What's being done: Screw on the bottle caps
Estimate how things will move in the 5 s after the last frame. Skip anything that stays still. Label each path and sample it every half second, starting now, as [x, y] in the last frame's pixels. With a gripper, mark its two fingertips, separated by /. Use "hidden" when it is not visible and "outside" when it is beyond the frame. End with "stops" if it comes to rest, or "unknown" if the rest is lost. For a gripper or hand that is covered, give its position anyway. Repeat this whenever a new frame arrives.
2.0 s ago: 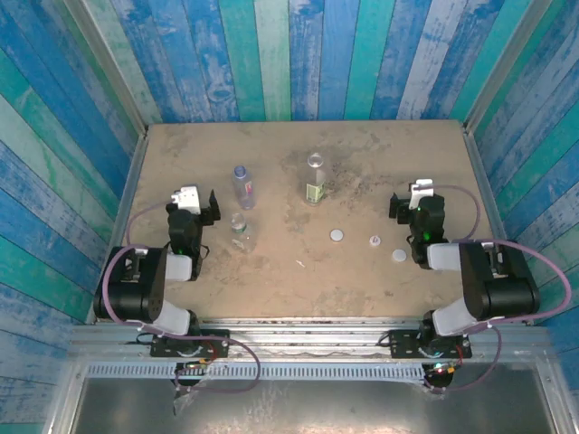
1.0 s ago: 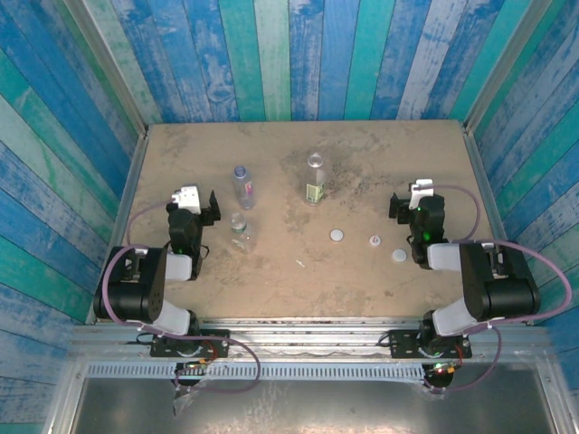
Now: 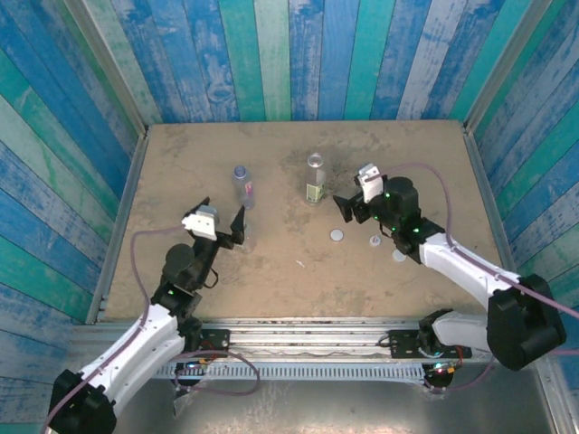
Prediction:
small clear plastic bottle: [242, 235] [242, 235] [242, 235] [242, 234] [254, 235] [295, 226] [316, 235] [313, 245] stops
robot's left gripper: [209, 199]/[242, 207] [222, 203]/[253, 212] [227, 211]/[254, 218] [229, 218]/[249, 222] [240, 219]/[252, 223] [293, 220]/[302, 230] [318, 230]/[323, 242] [315, 230]/[324, 254] [297, 227]/[310, 254] [305, 228]/[316, 258] [309, 233]/[317, 263]
robot's right gripper: [336, 197]/[363, 179] [328, 199]/[354, 180] [327, 199]/[352, 179] [325, 198]/[350, 178] [327, 198]/[353, 177] [352, 197]/[382, 182] [358, 204]/[389, 192] [351, 208]/[380, 196] [345, 212]/[371, 199] [340, 210]/[366, 197] [341, 208]/[367, 194]

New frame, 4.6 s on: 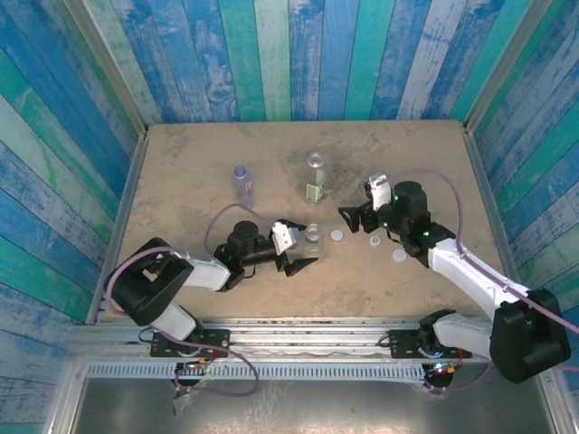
white bottle cap: [337, 235] [337, 235] [337, 235] [337, 235] [337, 235] hidden hidden hidden hidden hidden [311, 229]
robot's right gripper: [340, 210]/[366, 196] [341, 209]/[367, 194] [341, 208]/[368, 195] [339, 199]/[364, 192] [330, 215]/[358, 206] [325, 233]/[342, 225] [328, 235]/[342, 229] [329, 238]/[341, 233] [330, 235]/[341, 230] [322, 223]/[333, 216] [307, 235]/[316, 226]

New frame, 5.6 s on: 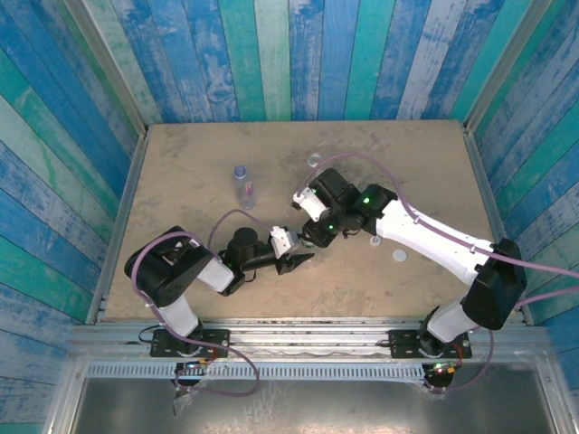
white bottle cap: hidden hidden hidden [310, 233] [310, 233] [310, 233] [311, 232] [313, 233] [318, 234] [323, 236] [324, 238]
robot's left gripper: [307, 238]/[313, 255] [307, 238]/[313, 254] [307, 238]/[313, 254] [308, 238]/[314, 254] [308, 238]/[314, 254] [308, 238]/[314, 254] [309, 238]/[315, 253] [310, 238]/[315, 254] [316, 238]/[321, 254] [322, 242]/[324, 259] [322, 245]/[324, 261]
robot's right gripper: [304, 238]/[312, 228] [304, 239]/[313, 228] [305, 237]/[318, 222] [311, 228]/[318, 222] [311, 232]/[316, 228] [316, 240]/[323, 235] [311, 230]/[316, 226] [316, 245]/[322, 240] [321, 237]/[333, 219] [323, 253]/[326, 230] [323, 246]/[325, 232]

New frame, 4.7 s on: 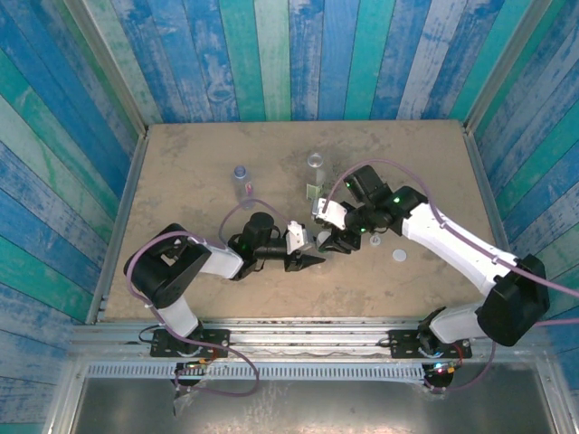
robot's left gripper: [322, 244]/[324, 260] [322, 244]/[324, 260] [320, 240]/[324, 256] [322, 247]/[324, 263] [323, 247]/[324, 264] [322, 241]/[324, 270] [321, 246]/[322, 265] [322, 250]/[322, 269] [321, 248]/[322, 267] [324, 229]/[331, 245] [329, 244]/[332, 262]
robot's right gripper: [321, 248]/[324, 229] [323, 245]/[325, 233] [320, 238]/[328, 229] [323, 247]/[334, 224] [318, 254]/[322, 238] [315, 253]/[317, 241] [311, 250]/[313, 236] [315, 253]/[316, 233] [314, 248]/[316, 234] [316, 223]/[325, 215] [326, 239]/[339, 216]

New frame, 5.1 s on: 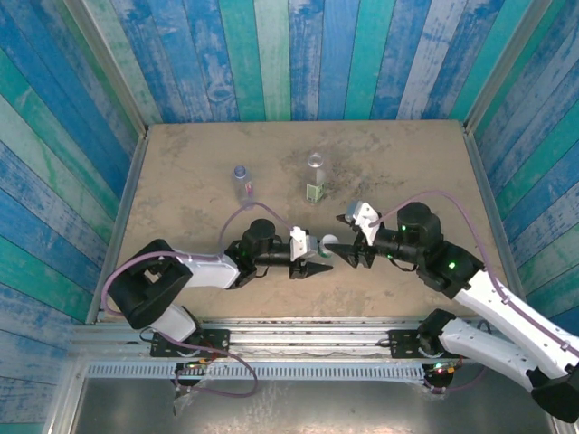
small clear plastic bottle: [325, 256] [324, 262] [325, 251] [336, 241] [350, 208] [356, 175] [356, 166] stops
white bottle cap: [329, 241] [329, 250] [327, 237] [337, 225] hidden hidden hidden hidden [362, 147] stops
robot's left gripper: [330, 249]/[332, 268] [332, 257]/[331, 276] [330, 242]/[332, 260] [326, 226]/[335, 258] [301, 226]/[317, 254] [283, 217]/[306, 240] [272, 213]/[298, 232] [274, 202]/[301, 218] [296, 172]/[323, 186] [303, 164]/[328, 177] [310, 171]/[327, 181]
robot's right gripper: [326, 244]/[337, 220] [320, 256]/[323, 241] [316, 240]/[321, 228] [319, 231]/[326, 220] [350, 189]/[361, 183] [351, 145]/[361, 141] [353, 142]/[363, 138] [346, 147]/[366, 139] [354, 149]/[381, 136] [360, 166]/[388, 151] [360, 168]/[387, 154]

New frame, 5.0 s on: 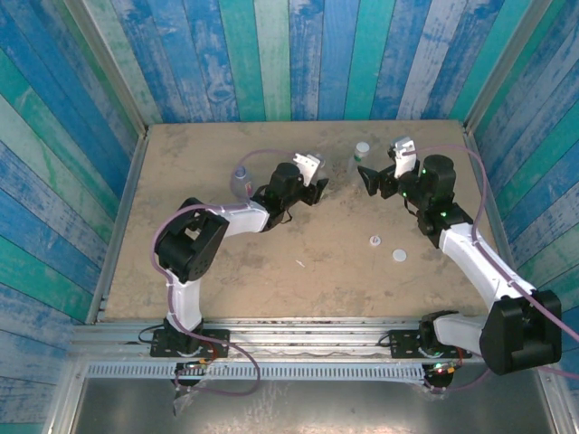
clear bottle with green label: [316, 180] [316, 191] [320, 223] [320, 241] stops
robot's left gripper: [310, 171]/[327, 181] [314, 180]/[327, 191] [323, 218]/[327, 237] [325, 232]/[326, 252] [326, 224]/[328, 252] [317, 222]/[324, 253] [321, 224]/[326, 248] stops
robot's right gripper: [360, 168]/[387, 154] [360, 178]/[387, 166] [362, 182]/[388, 174] [360, 185]/[385, 178] [370, 198]/[398, 191] [383, 224]/[413, 226] [383, 234]/[414, 239] [390, 237]/[411, 242] [390, 248]/[408, 253] [393, 252]/[408, 256] [391, 248]/[404, 251]

